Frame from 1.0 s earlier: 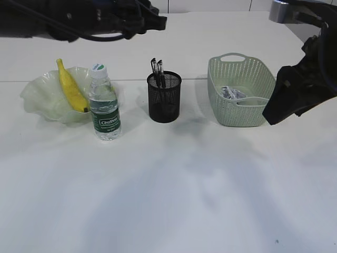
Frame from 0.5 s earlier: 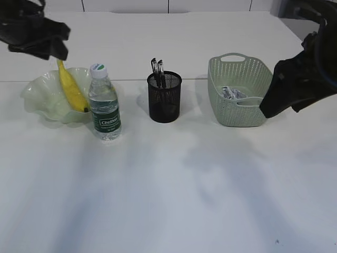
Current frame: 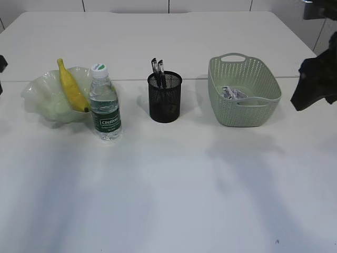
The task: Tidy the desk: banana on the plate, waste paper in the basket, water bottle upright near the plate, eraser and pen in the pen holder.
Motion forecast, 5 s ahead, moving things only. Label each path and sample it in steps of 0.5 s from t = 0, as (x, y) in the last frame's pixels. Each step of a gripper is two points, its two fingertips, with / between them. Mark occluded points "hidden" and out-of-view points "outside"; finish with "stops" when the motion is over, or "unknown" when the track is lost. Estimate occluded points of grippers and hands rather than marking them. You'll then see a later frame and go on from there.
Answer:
robot's right gripper: (300, 105)/(326, 99) (307, 106)/(334, 105) (329, 80)/outside outside outside outside stops

